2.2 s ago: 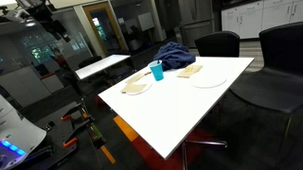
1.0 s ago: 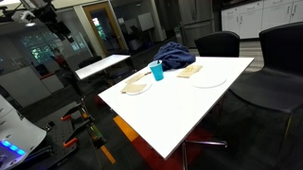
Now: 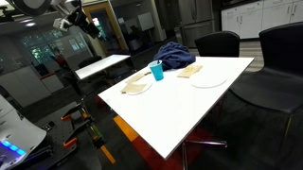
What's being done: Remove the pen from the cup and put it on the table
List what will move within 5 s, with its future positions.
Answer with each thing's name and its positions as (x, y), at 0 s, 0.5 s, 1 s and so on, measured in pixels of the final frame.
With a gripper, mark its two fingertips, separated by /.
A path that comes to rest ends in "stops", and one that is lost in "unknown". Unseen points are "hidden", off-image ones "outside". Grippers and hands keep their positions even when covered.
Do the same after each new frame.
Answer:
gripper: (103, 39)/(95, 38) (119, 41)/(112, 39) (132, 44)/(124, 43) (144, 51)/(136, 49) (152, 56)/(144, 54) (154, 57)/(147, 57) (157, 58)/(150, 59) (157, 59)/(151, 60) (158, 62)/(152, 62) (157, 63)/(153, 64) (159, 64)/(155, 64)

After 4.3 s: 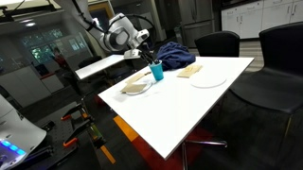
green pen: (158, 69) (158, 69) (158, 69) (158, 69) (157, 68) (155, 63) (148, 55) (135, 48) (121, 46) (112, 53) (106, 60)
gripper: (157, 63)/(152, 63) (158, 64)/(154, 64) (160, 65)/(156, 65) (160, 66)/(157, 66) (159, 66)/(158, 66) (158, 58)/(156, 58) (152, 47)/(150, 48) (140, 36)/(138, 37) (122, 39)/(121, 39) (114, 47)/(112, 47) (108, 54)/(107, 54)

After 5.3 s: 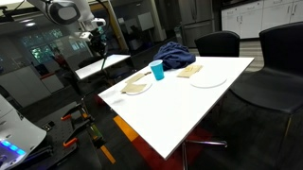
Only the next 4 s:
green pen: (104, 63) (103, 70) (105, 78) (110, 83) (113, 86) (117, 89) (119, 91) stops
gripper: (106, 58)/(105, 58) (105, 66)/(104, 66) (108, 72)/(107, 72) (113, 78)/(111, 78) (115, 82)/(114, 82) (117, 84)/(114, 83) (120, 80)/(112, 79) (121, 68)/(112, 68) (118, 56)/(110, 56)

